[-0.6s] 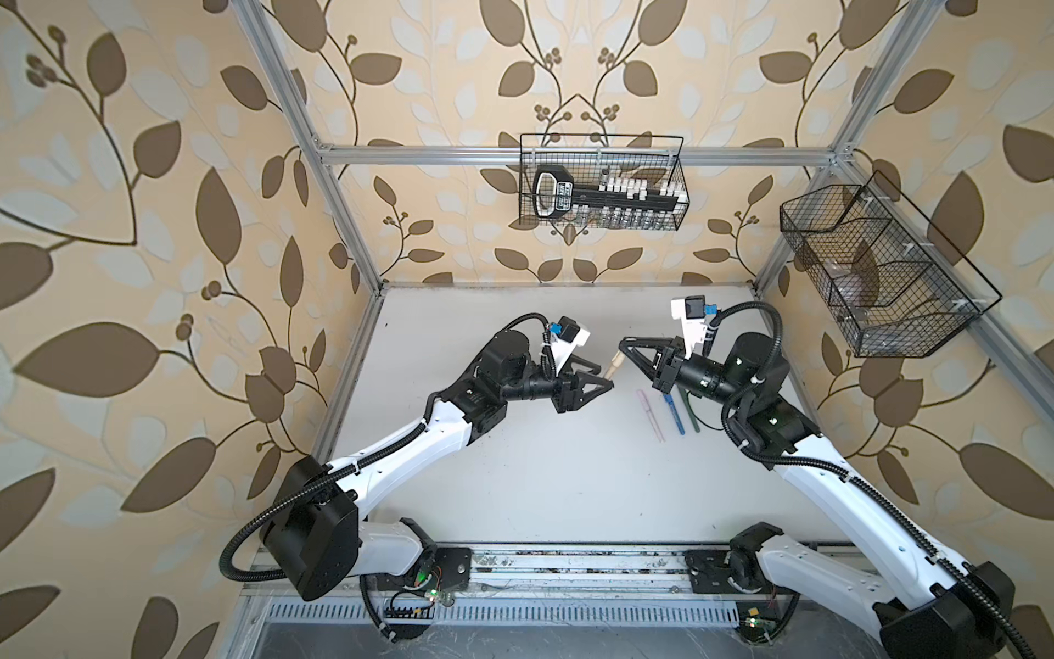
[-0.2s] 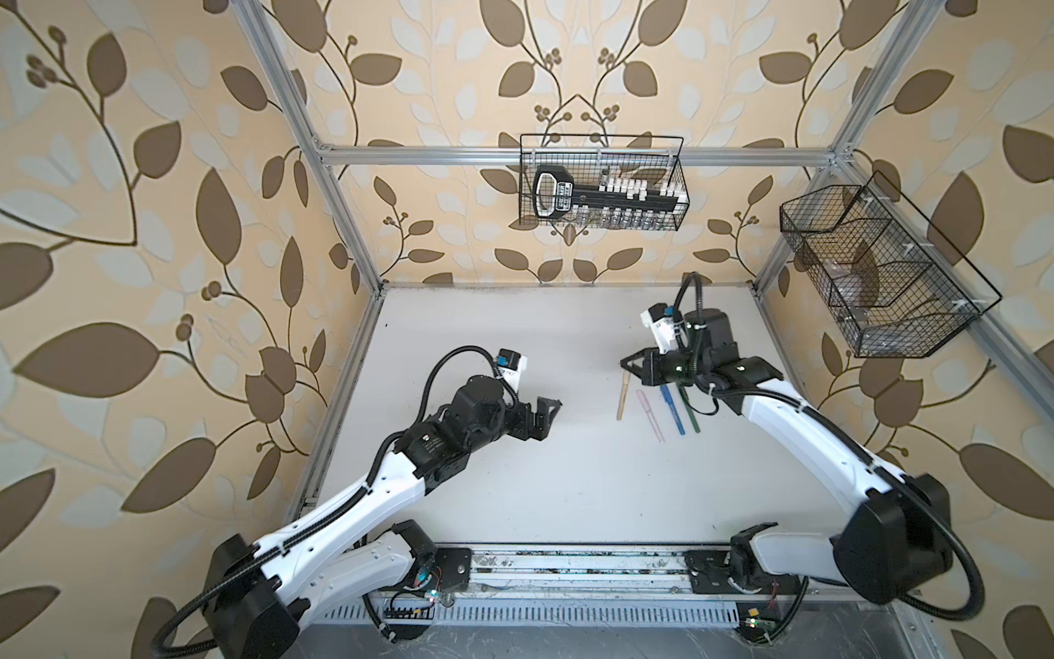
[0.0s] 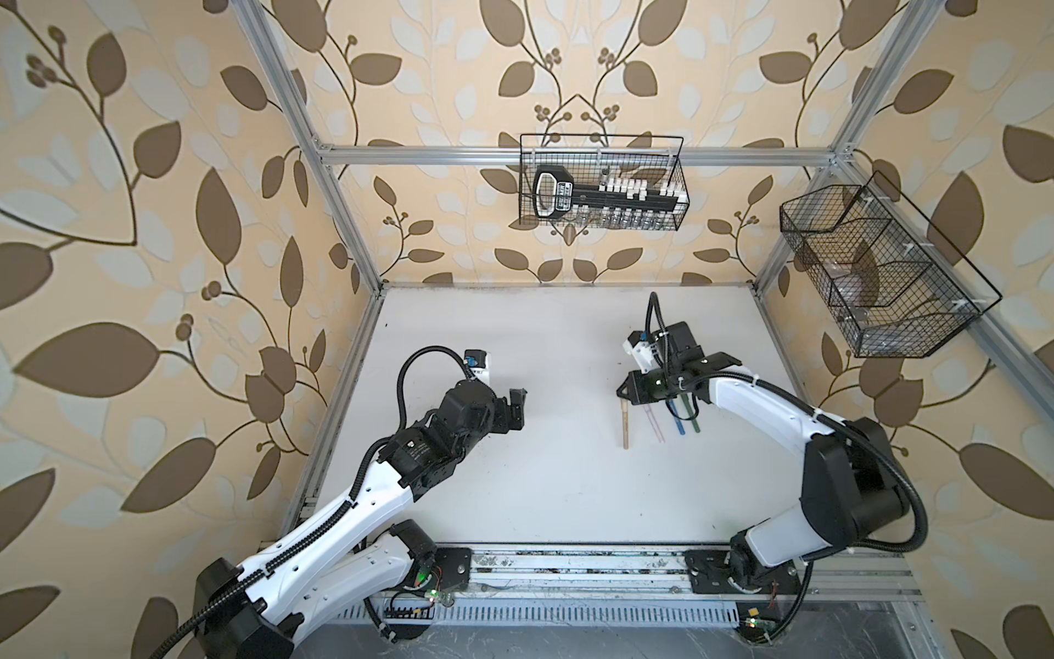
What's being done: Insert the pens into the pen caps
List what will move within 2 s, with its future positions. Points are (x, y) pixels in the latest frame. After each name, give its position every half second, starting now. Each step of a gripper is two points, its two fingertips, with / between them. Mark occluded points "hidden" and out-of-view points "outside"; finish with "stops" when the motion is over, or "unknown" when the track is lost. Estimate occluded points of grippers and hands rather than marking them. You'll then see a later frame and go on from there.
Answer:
left gripper: (525, 392)/(511, 392) (498, 395)/(433, 398) (474, 394)/(410, 392) (458, 395)/(401, 401) (456, 390)/(400, 399)
right gripper: (618, 394)/(621, 390) (623, 406)/(628, 402) (639, 386)/(639, 379) (682, 414)/(685, 392) (689, 414)/(697, 390)

